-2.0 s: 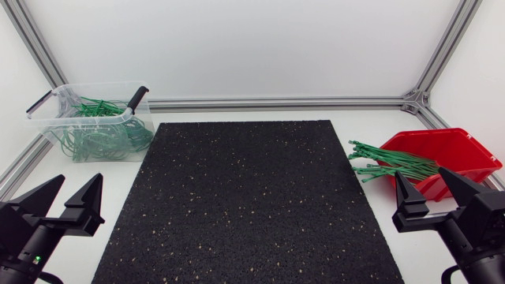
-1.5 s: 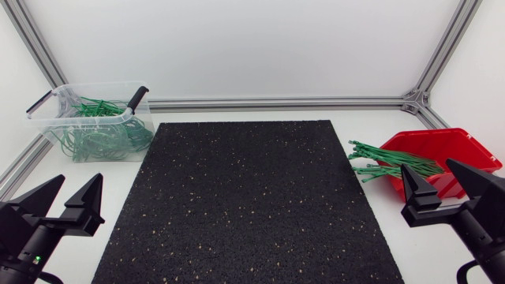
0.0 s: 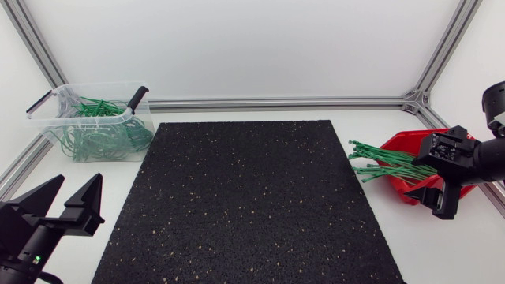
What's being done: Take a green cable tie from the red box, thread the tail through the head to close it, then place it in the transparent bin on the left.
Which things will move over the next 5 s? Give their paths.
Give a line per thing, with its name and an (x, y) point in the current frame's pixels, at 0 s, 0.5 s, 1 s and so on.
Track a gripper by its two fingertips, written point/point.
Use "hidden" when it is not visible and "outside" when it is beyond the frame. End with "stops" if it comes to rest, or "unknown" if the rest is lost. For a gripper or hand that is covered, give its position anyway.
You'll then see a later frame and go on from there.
green cable tie: (401, 170) (401, 170) (401, 170) (401, 170) (402, 170) (407, 166) (411, 152) (372, 168) (334, 194) (297, 198) (275, 201)
robot's left gripper: (65, 176)/(106, 175) (64, 177)/(105, 175) (64, 177)/(105, 175) (64, 177)/(105, 175) (67, 176)/(107, 176) (71, 176)/(110, 176) (72, 176)/(112, 176) (87, 172)/(121, 173) (118, 166)/(144, 168) (170, 174)/(191, 185) (191, 170)/(212, 179)
robot's right gripper: (402, 197)/(411, 164) (399, 193)/(402, 162) (392, 178)/(392, 164) (386, 180)/(387, 171) (388, 176)/(388, 172) (396, 171)/(396, 171) (400, 128)/(400, 128) (354, 124)/(354, 124) (306, 146)/(306, 146) (273, 153)/(273, 153) (252, 155)/(252, 155)

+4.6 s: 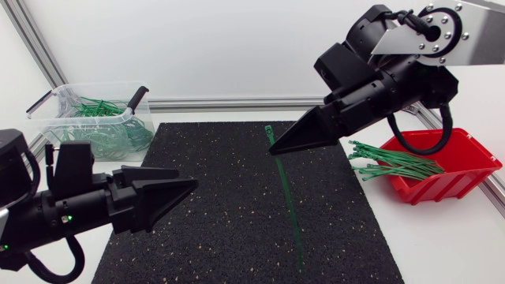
green cable tie: (290, 198) (271, 201) (267, 193) (263, 186) (258, 178) (247, 174) (234, 174) (226, 180) (220, 192) (223, 208) (223, 216)
robot's left gripper: (178, 173)/(199, 184) (194, 171)/(216, 180) (211, 167)/(248, 182) (229, 159)/(271, 174) (234, 155)/(273, 168) (239, 144)/(257, 148) (245, 144)/(248, 144) (236, 152)/(237, 152) (229, 154)/(230, 155) (232, 163)/(233, 164) (235, 175)/(236, 175)
robot's right gripper: (267, 154)/(267, 154) (250, 151)/(250, 151) (241, 138)/(241, 138) (250, 131)/(250, 131) (246, 126)/(246, 126) (236, 128)/(236, 128) (233, 126)/(233, 126) (231, 121)/(238, 119) (245, 129)/(257, 121) (234, 159)/(241, 143) (219, 185)/(224, 164)

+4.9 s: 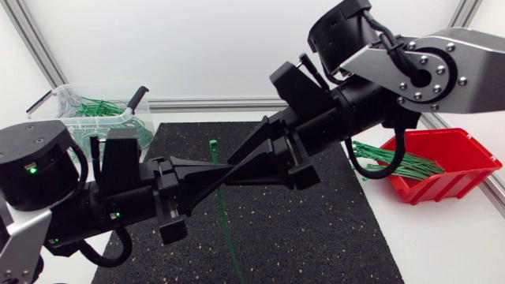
green cable tie: (223, 215) (221, 223) (221, 228) (224, 233) (234, 231) (242, 225) (243, 223) (242, 222) (234, 219) (231, 217) (233, 215)
robot's left gripper: (235, 172)/(235, 172) (238, 183)/(238, 183) (241, 190)/(241, 190) (241, 194)/(241, 194) (229, 185)/(242, 199) (225, 179)/(245, 203) (224, 180)/(237, 199) (233, 188)/(235, 191) (232, 186)/(232, 186) (231, 174)/(231, 174) (234, 173)/(234, 174)
robot's right gripper: (220, 185)/(225, 164) (214, 183)/(218, 163) (212, 173)/(213, 165) (218, 177)/(218, 175) (232, 165)/(233, 164) (233, 163)/(234, 162) (223, 172)/(224, 171) (220, 168)/(220, 167) (228, 165)/(232, 158) (239, 205)/(243, 187) (226, 201)/(229, 186)

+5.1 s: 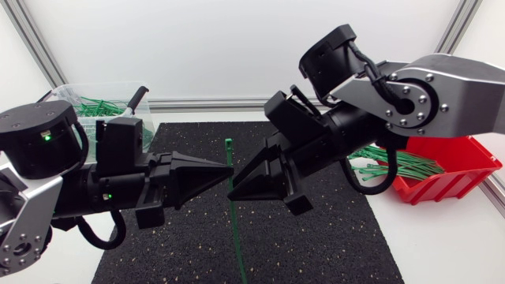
robot's left gripper: (234, 173)/(234, 173) (232, 169)/(232, 170) (231, 161)/(233, 164) (232, 160)/(233, 162) (233, 162)/(233, 163) (233, 162)/(233, 163) (232, 162)/(234, 164) (233, 163)/(233, 163) (235, 165)/(235, 165) (222, 156)/(222, 156) (219, 139)/(219, 139)
robot's right gripper: (225, 201)/(228, 187) (224, 191)/(225, 190) (227, 193)/(227, 193) (227, 194)/(227, 194) (227, 196)/(227, 196) (227, 197)/(227, 197) (228, 195)/(228, 195) (229, 196)/(229, 196) (228, 195)/(228, 195) (235, 203)/(239, 190) (257, 193)/(266, 152)

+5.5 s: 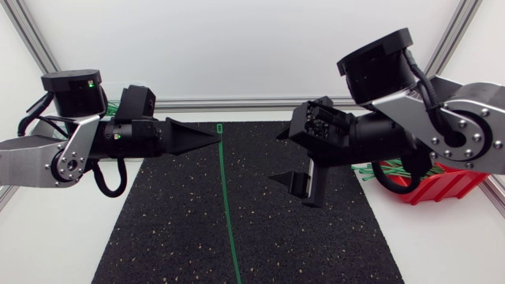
green cable tie: (226, 207) (227, 206) (227, 205) (228, 207) (227, 205) (227, 204) (227, 204) (226, 203) (229, 211) (229, 222) (229, 225)
robot's left gripper: (222, 140)/(222, 140) (222, 140)/(222, 140) (222, 136)/(222, 136) (223, 138)/(223, 138) (223, 134)/(223, 134) (221, 133)/(221, 133) (221, 133)/(221, 133) (220, 132)/(220, 132) (223, 140)/(223, 140) (226, 154)/(226, 154) (227, 161)/(227, 161)
robot's right gripper: (266, 181)/(276, 138) (258, 165)/(253, 118) (242, 185)/(227, 154) (231, 215)/(209, 198) (238, 248)/(213, 233) (245, 278)/(221, 267) (236, 276)/(226, 271) (232, 277)/(230, 277) (216, 281)/(216, 281) (210, 267)/(210, 267) (212, 269)/(212, 269)

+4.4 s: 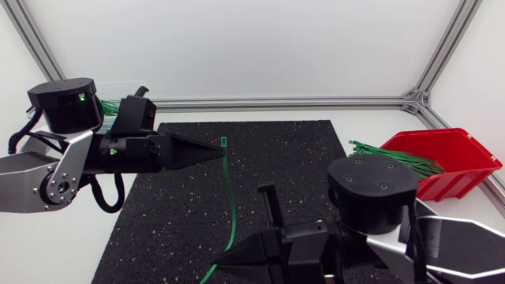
green cable tie: (230, 222) (229, 222) (231, 235) (237, 228) (242, 220) (247, 207) (262, 209) (285, 227) (283, 228) (274, 223) (267, 220)
robot's left gripper: (226, 154)/(226, 154) (225, 158)/(225, 158) (232, 169)/(232, 169) (233, 178)/(233, 178) (239, 180)/(239, 180) (237, 169)/(237, 170) (240, 165)/(241, 166) (257, 165)/(257, 166) (251, 157)/(251, 158) (247, 157)/(247, 158) (235, 146)/(235, 146)
robot's right gripper: (209, 263)/(209, 263) (211, 264)/(211, 264) (211, 270)/(211, 270) (219, 235)/(219, 235) (224, 218)/(224, 218) (230, 195)/(230, 195) (242, 190)/(242, 190) (262, 219)/(262, 219) (268, 252)/(268, 252) (238, 226)/(238, 226) (234, 205)/(234, 205)

